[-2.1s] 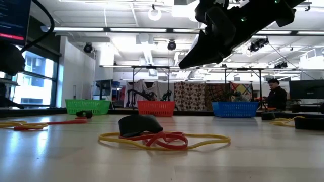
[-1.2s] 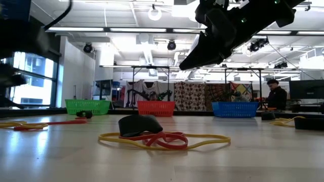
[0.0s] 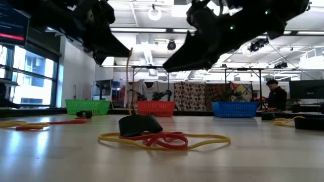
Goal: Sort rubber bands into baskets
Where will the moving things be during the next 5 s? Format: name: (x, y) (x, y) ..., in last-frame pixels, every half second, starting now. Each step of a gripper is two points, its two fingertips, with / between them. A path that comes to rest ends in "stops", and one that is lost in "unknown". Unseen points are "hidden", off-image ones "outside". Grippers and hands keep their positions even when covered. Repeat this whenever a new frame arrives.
yellow rubber band: (130, 82) (135, 75) (139, 69) (148, 60) (159, 50) (188, 60) (216, 82) (222, 96) (224, 92) (229, 101) hidden
robot's left gripper: (131, 54)/(131, 54) (139, 42)/(139, 42) (140, 37)/(140, 37) (139, 46)/(139, 45) (139, 47)/(140, 43) (135, 55)/(136, 52) stops
robot's right gripper: (165, 67)/(167, 70) (142, 57)/(147, 63) (130, 57)/(135, 62) (134, 65)/(134, 65) (154, 60)/(154, 60) (185, 58)/(185, 58) (215, 78)/(215, 78) (228, 93)/(228, 93) (233, 96)/(233, 96) (236, 103)/(236, 103) (235, 107)/(235, 107)

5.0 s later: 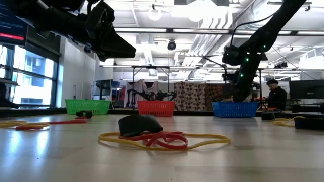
robot's left gripper: (135, 55)/(136, 51) (136, 55)/(136, 51) (137, 51)/(137, 47) (121, 48)/(120, 47) (79, 55)/(79, 55) (33, 70)/(32, 70) (53, 96)/(51, 94) (58, 121)/(58, 121) (59, 122)/(58, 123) (53, 121)/(51, 119) (54, 122)/(53, 122)
robot's right gripper: (235, 107)/(235, 107) (232, 108)/(237, 106) (230, 102)/(232, 101) (213, 78)/(213, 78) (203, 72)/(203, 72) (204, 59)/(204, 59) (205, 58)/(205, 58) (205, 58)/(205, 58) (203, 61)/(203, 61) (193, 74)/(193, 74) (192, 76)/(192, 76)

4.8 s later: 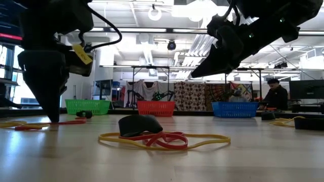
red rubber band: (50, 125) (50, 124) (58, 118) (89, 96) (104, 80) (101, 81) (98, 82) (95, 86) (92, 94) (90, 102) hidden
robot's left gripper: (56, 121)/(55, 120) (55, 123)/(55, 123) (69, 110)/(69, 110) (97, 77)/(97, 77) (104, 71)/(104, 71) (103, 59)/(103, 59) (99, 61)/(99, 61) (96, 75)/(96, 75) (88, 88)/(88, 88) (88, 97)/(88, 98) (88, 109)/(88, 109)
robot's right gripper: (192, 76)/(192, 76) (192, 76)/(192, 76) (190, 72)/(190, 72) (187, 63)/(187, 63) (187, 63)/(187, 63) (187, 63)/(187, 63) (187, 63)/(187, 63) (188, 66)/(188, 66) stops

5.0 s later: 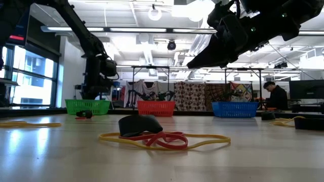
wide black rubber band: (310, 124) (310, 124) (310, 124) (310, 124) (310, 124) (310, 124) (310, 124) (293, 111) (247, 89) (191, 66) (171, 64)
robot's left gripper: (88, 109)/(88, 109) (87, 106)/(89, 107) (97, 85)/(100, 85) (115, 71)/(118, 70) (127, 52)/(128, 49) (138, 50)/(138, 48) (149, 62)/(148, 60) (151, 57)/(149, 53) (152, 50)/(149, 46) (152, 52)/(151, 49) (151, 50)/(152, 47)
robot's right gripper: (188, 66)/(188, 66) (188, 66)/(188, 66) (188, 66)/(188, 66) (195, 66)/(195, 66) (249, 75)/(248, 78) (309, 97)/(308, 97) outside outside (221, 80)/(221, 80) (183, 68)/(183, 68) (173, 68)/(173, 68)

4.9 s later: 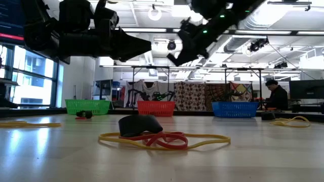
wide black rubber band: (173, 60) (164, 79) (160, 99) hidden hidden hidden hidden hidden hidden hidden hidden
robot's left gripper: (152, 48)/(151, 45) (149, 58)/(151, 56) (144, 66)/(147, 64) (144, 66)/(147, 65) (144, 66)/(147, 65) (144, 66)/(147, 65) (144, 69)/(147, 68) (144, 71)/(147, 70) (142, 76)/(145, 75) stops
robot's right gripper: (176, 65)/(176, 65) (168, 83)/(168, 83) (164, 100)/(164, 100) (166, 104)/(166, 104) (165, 105)/(166, 106) (164, 105)/(167, 106) (165, 105)/(168, 106) (157, 91)/(162, 93) (164, 86)/(165, 87) (153, 77)/(153, 77) (182, 73)/(182, 73)

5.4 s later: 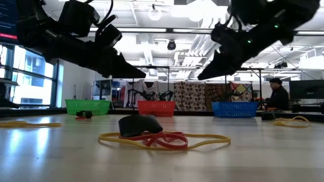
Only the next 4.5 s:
yellow rubber band: (164, 141) (164, 141) (164, 141) (164, 141) (164, 141) (164, 141) (164, 141) (165, 133) (164, 97) (162, 61)
wide black rubber band: (140, 126) (140, 126) (140, 126) (140, 126) (140, 126) (141, 126) (141, 126) (137, 126) (119, 126) (101, 127)
red rubber band: (157, 141) (157, 141) (157, 141) (157, 141) (157, 141) (157, 141) (157, 141) (156, 140) (151, 140) (147, 140)
robot's left gripper: (145, 76)/(146, 76) (145, 55)/(145, 52) (119, 50)/(106, 43) (104, 68)/(86, 62) (109, 124)/(93, 126) (114, 126)/(101, 129) (110, 134)/(95, 138) (91, 143)/(90, 143) (111, 32)/(111, 32) (142, 20)/(142, 20)
robot's right gripper: (198, 78)/(198, 78) (199, 72)/(199, 72) (203, 67)/(203, 67) (206, 64)/(206, 64) (206, 64)/(206, 64) (206, 67)/(206, 67) (207, 67)/(207, 67) (207, 68)/(207, 68) (206, 66)/(206, 66) (205, 64)/(205, 64)

